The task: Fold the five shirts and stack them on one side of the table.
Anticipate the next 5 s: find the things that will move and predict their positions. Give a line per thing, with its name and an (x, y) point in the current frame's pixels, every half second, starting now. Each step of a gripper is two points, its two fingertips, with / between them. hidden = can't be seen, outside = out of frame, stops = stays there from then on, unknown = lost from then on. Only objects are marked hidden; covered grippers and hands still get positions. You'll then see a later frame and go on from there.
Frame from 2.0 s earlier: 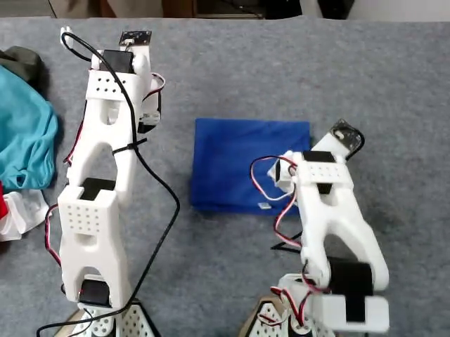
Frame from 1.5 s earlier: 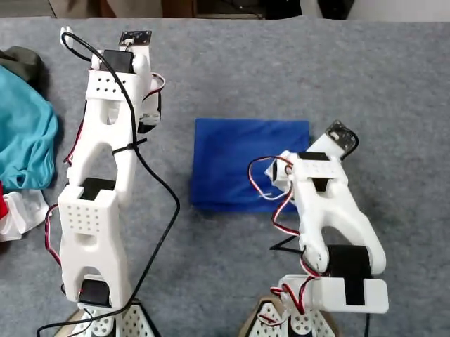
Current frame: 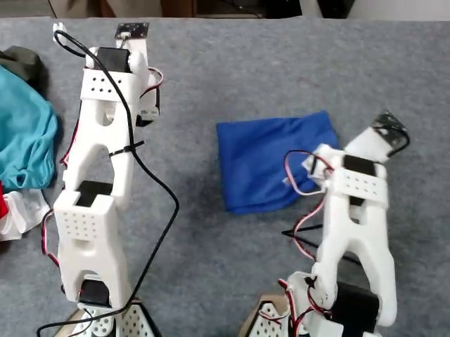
folded blue shirt: (280, 162) (322, 196) (364, 230) (406, 264) (406, 269) stops
left gripper: (128, 110)/(137, 112) (127, 109)/(137, 110) (127, 108)/(136, 109) (127, 107)/(136, 108) (125, 106)/(134, 108) (101, 105)/(111, 105) (67, 103)/(78, 102) outside outside outside outside
right gripper: (323, 182)/(330, 186) (360, 221)/(366, 227) (398, 260)/(401, 268) (435, 300)/(437, 308) (436, 298)/(437, 317) outside (405, 223)/(414, 238) (316, 177)/(328, 183) (227, 131)/(242, 128) (201, 122)/(217, 117) (210, 116)/(226, 111)

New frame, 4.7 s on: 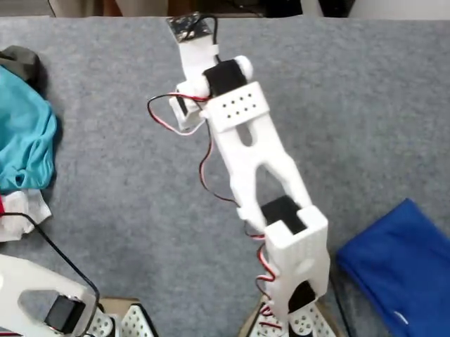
red printed shirt: (1, 204) (2, 196) (25, 164) (74, 128) (120, 140) (168, 160) (184, 168) (184, 168) (184, 168) (190, 164) (215, 156)
left gripper: outside outside outside (92, 84)/(99, 84) (205, 128)/(211, 131) (252, 164)/(275, 175) (142, 146)/(180, 147) (28, 169)/(68, 160) (2, 203)/(38, 195) (1, 210)/(34, 204) (14, 207)/(48, 201)
right gripper: (200, 122)/(217, 117) (216, 112)/(233, 107) (260, 100)/(277, 98) (335, 94)/(352, 97) (377, 101)/(393, 107) (399, 113)/(415, 120) (363, 107)/(381, 111) (248, 121)/(268, 117) (171, 160)/(187, 152) (172, 162)/(182, 157) (234, 131)/(243, 130)

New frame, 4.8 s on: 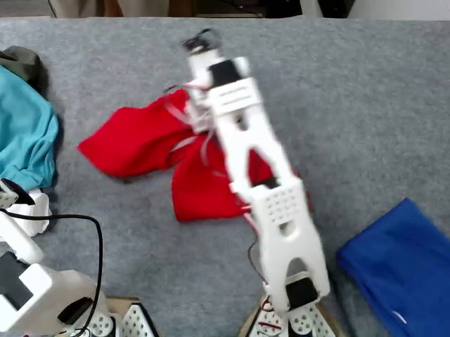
red printed shirt: (200, 158) (239, 152) (278, 147) (293, 145) stops
left gripper: (1, 210)/(34, 204) (32, 202)/(67, 196) (64, 194)/(100, 189) (65, 194)/(102, 187) (46, 200)/(84, 190) (47, 202)/(84, 192) (47, 203)/(85, 194) (48, 204)/(85, 197) (48, 204)/(86, 197) (48, 204)/(86, 197) (53, 203)/(91, 195)
right gripper: (206, 129)/(213, 127) (275, 133)/(289, 135) (345, 137)/(365, 142) (322, 143)/(346, 145) (238, 150)/(264, 145) (243, 147)/(267, 144) (248, 145)/(271, 143) (252, 143)/(275, 143) (256, 144)/(279, 144) (253, 144)/(275, 144) (252, 147)/(272, 146)

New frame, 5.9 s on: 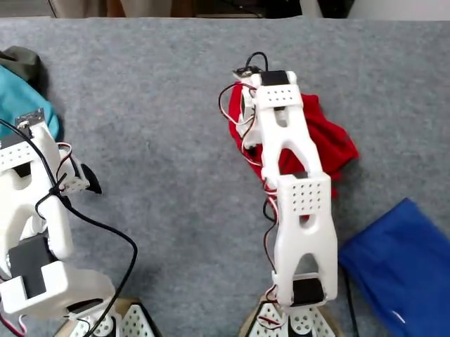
red printed shirt: (292, 145) (292, 145) (294, 144) (304, 137) (323, 132) (323, 136) (324, 134) (324, 127) (316, 117) (231, 94) (202, 99)
left gripper: (66, 201)/(101, 193) (66, 201)/(101, 193) (76, 194)/(112, 187) (132, 159)/(169, 154) (212, 135)/(240, 127) (244, 135)/(264, 135) (201, 103)/(207, 101) (224, 121)/(230, 119) (229, 121)/(234, 119) (150, 79)/(154, 74) (131, 91)/(137, 85)
right gripper: (250, 152)/(270, 150) (260, 144)/(275, 144) (289, 126)/(297, 126) (361, 78)/(368, 80) (422, 72)/(428, 77) (415, 84)/(421, 88) (417, 80)/(423, 84) (426, 78)/(432, 82) (432, 76)/(439, 80) (347, 70)/(354, 74) (295, 89)/(302, 92)

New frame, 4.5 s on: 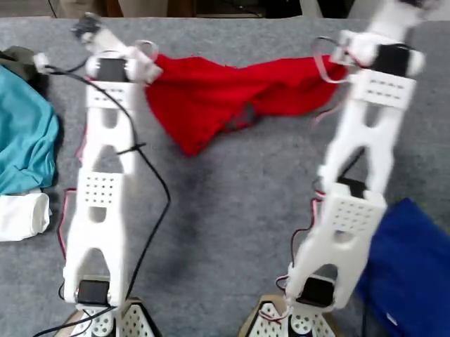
red printed shirt: (231, 94) (202, 99) (197, 99) (197, 99) (196, 99) (195, 97) (193, 96) (195, 69) (197, 42) (214, 133) (229, 158)
left gripper: (150, 79)/(154, 74) (131, 91)/(137, 85) (134, 114)/(156, 105) (156, 136)/(184, 132) (164, 150)/(187, 150) (154, 144)/(168, 143) (143, 138)/(150, 137) (102, 72)/(110, 72) (61, 7)/(70, 6) (2, 24)/(13, 25) (17, 64)/(31, 62)
right gripper: (347, 70)/(354, 74) (295, 89)/(302, 92) (293, 94)/(300, 96) (293, 94)/(300, 97) (293, 94)/(300, 97) (293, 94)/(300, 97) (293, 94)/(300, 97) (316, 48)/(326, 49) (340, 1)/(352, 1) (411, 0)/(429, 0) (431, 14)/(447, 20)

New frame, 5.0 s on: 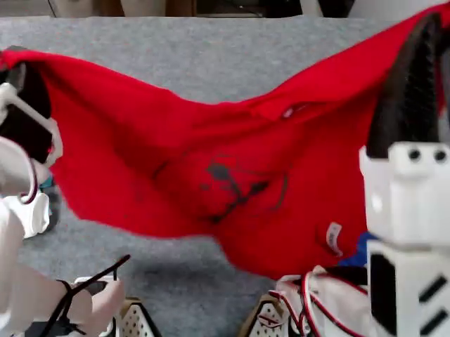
red printed shirt: (229, 158) (218, 140) (207, 121) (199, 107) (201, 97) (199, 85) (193, 75) (201, 67) (212, 124) (237, 186) (231, 157)
left gripper: (17, 64)/(31, 62) (53, 57)/(63, 55) (74, 45)/(82, 42) (77, 23)/(87, 20) (90, 4)/(100, 2) (101, 1)/(110, 1) (78, 1)/(89, 0) (37, 1)/(49, 0) (5, 70)/(11, 74) (5, 165)/(17, 166) (33, 142)/(48, 145)
right gripper: (431, 14)/(447, 20) (349, 5)/(362, 7) (293, 0)/(303, 0) (283, 0)/(292, 0) (277, 1)/(286, 1) (279, 0)/(288, 0) (281, 0)/(290, 0) outside (423, 0)/(445, 0) (441, 29)/(448, 34) (355, 7)/(380, 8)

